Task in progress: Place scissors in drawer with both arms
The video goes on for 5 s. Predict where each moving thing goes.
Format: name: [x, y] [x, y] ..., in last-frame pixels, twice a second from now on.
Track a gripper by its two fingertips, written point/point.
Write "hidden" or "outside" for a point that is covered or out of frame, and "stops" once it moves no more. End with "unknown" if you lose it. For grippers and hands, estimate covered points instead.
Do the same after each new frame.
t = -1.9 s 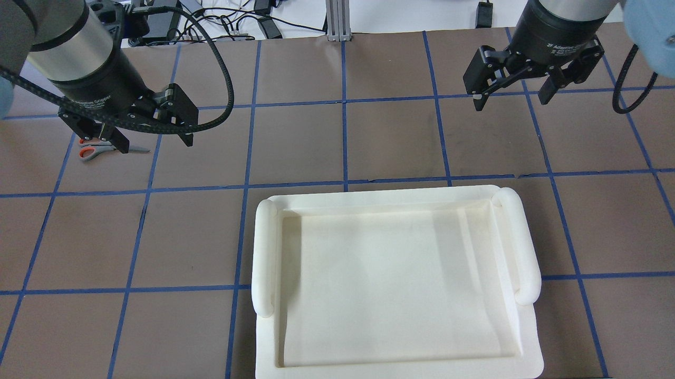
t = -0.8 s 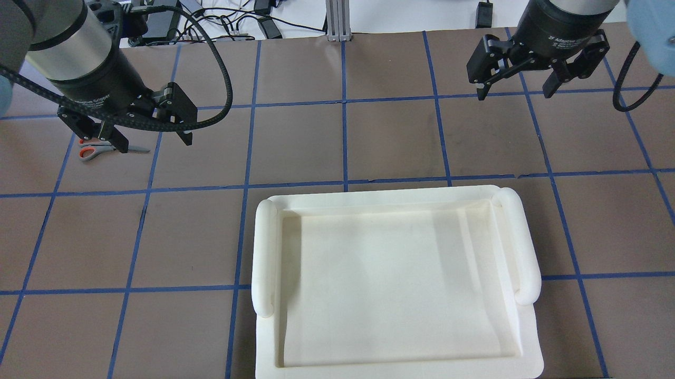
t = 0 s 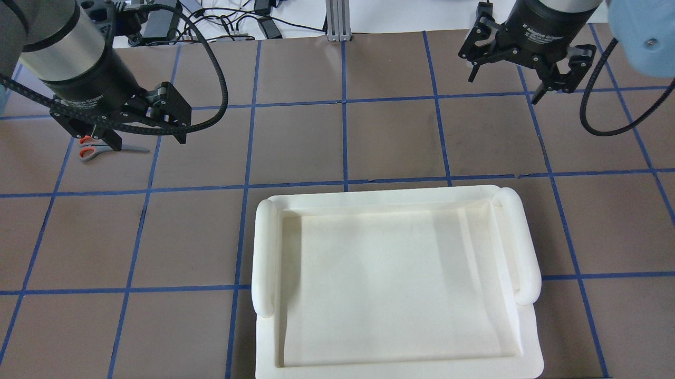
robot's left gripper: [123, 143]/[182, 137] [128, 130]/[180, 130] [110, 136]/[153, 141] [80, 140]/[110, 156] [87, 124]/[98, 153] [106, 116]/[101, 148] [115, 122]/[107, 152] [110, 128]/[101, 157] [114, 131]/[107, 160] [116, 135]/[109, 164] [117, 138]/[110, 164]
robot's right gripper: [469, 79]/[526, 101] [426, 90]/[473, 119] [402, 99]/[436, 134] [377, 115]/[403, 150] [359, 127]/[380, 163] [357, 140]/[375, 174] [360, 151]/[376, 184] [362, 158]/[377, 190] [363, 163]/[377, 194] [364, 169]/[377, 199] [364, 171]/[377, 201]

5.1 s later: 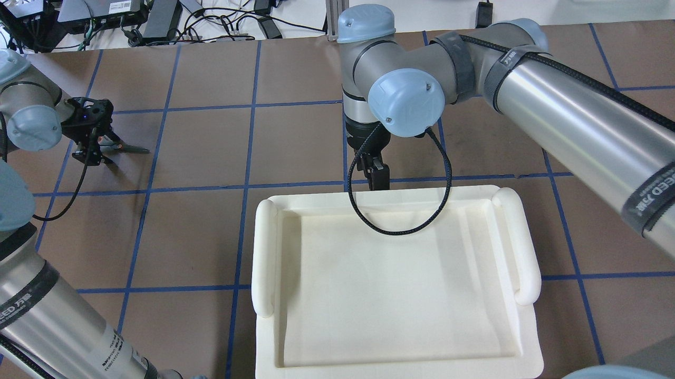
orange and grey scissors: [109, 147] [109, 147] [109, 149] [109, 147] [108, 136] [104, 128] [109, 104] [127, 103] [156, 108] [158, 114] [157, 116]
robot's left gripper: [117, 139]/[110, 163] [117, 143]/[113, 160] [118, 145]/[114, 158] [116, 143]/[113, 155] [116, 133]/[113, 145] [108, 117]/[105, 129] [124, 98]/[122, 112] [151, 97]/[149, 113] [174, 103]/[173, 120] [174, 109]/[175, 126] [172, 110]/[174, 128]
robot's right gripper: [364, 171]/[377, 202] [365, 172]/[377, 202] [365, 174]/[378, 203] [365, 176]/[378, 205] [366, 181]/[379, 210] [367, 182]/[380, 211] [365, 176]/[380, 205] [363, 170]/[378, 199] [362, 162]/[378, 191] [361, 156]/[378, 186] [360, 151]/[377, 180]

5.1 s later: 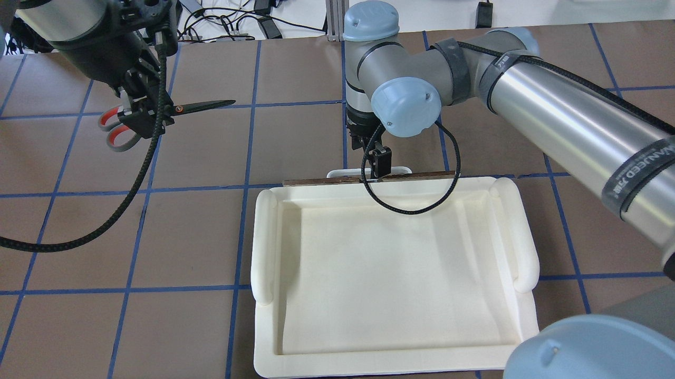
wooden drawer with white handle: [371, 218] [371, 213] [371, 208] [371, 204] [371, 203] [371, 201] [372, 197] [372, 192] [372, 189] stops
robot's right gripper: [359, 150]/[376, 179] [358, 145]/[375, 174] [358, 138]/[375, 167] [357, 135]/[375, 164] [357, 132]/[375, 161] [356, 131]/[375, 159] [355, 127]/[374, 155] [358, 124]/[377, 152] [357, 121]/[377, 149] stops

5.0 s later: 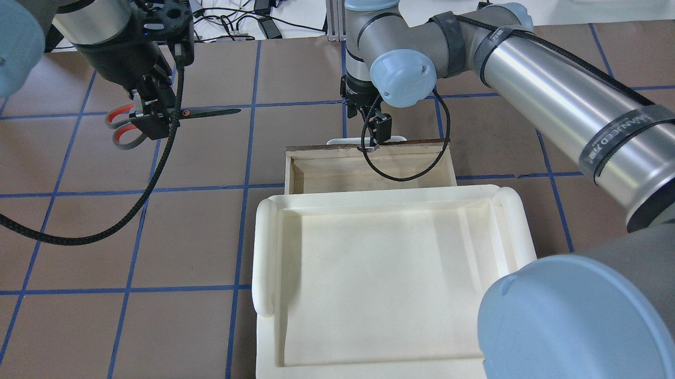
orange and grey scissors: [161, 119] [161, 118] [161, 118] [162, 118] [168, 119] [217, 125] [266, 132] [320, 142] [348, 160] [354, 172] [359, 183]
robot's left gripper: [178, 114]/[178, 131] [178, 113]/[178, 130] [178, 113]/[178, 130] [179, 113]/[179, 130] [180, 113]/[180, 130] [207, 114]/[207, 131] [274, 125]/[274, 141] [328, 137]/[329, 151] [355, 156]/[356, 170] [357, 170]/[358, 184] [361, 180]/[363, 193]
robot's right gripper: [355, 118]/[375, 145] [354, 116]/[374, 144] [356, 113]/[377, 141] [373, 97]/[400, 125] [426, 65]/[471, 85] [467, 55]/[523, 55] [494, 53]/[550, 45] [510, 55]/[564, 52] [511, 66]/[567, 69] [512, 72]/[570, 74] [504, 77]/[562, 78]

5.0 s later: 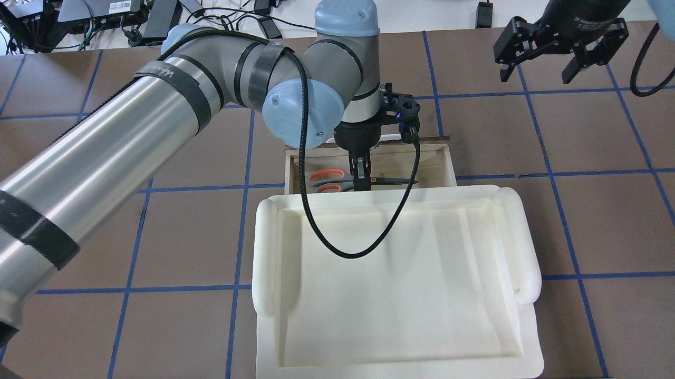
orange and grey scissors: [359, 183] [362, 187] [365, 191] [368, 196] stops
robot's left gripper: [361, 179]/[363, 193] [367, 184]/[368, 197] [368, 183]/[371, 202] [369, 168]/[373, 204] [353, 135]/[361, 175] [260, 78]/[291, 118] [153, 79]/[212, 97] [122, 88]/[181, 89] [122, 103]/[180, 103] [122, 97]/[180, 93] [124, 109]/[183, 104]
robot's right gripper: [505, 77]/[562, 78] [493, 82]/[550, 80] [493, 83]/[550, 81] [492, 84]/[550, 82] [492, 84]/[550, 83] [493, 85]/[550, 84] [493, 89]/[550, 88] [494, 93]/[551, 92] stops

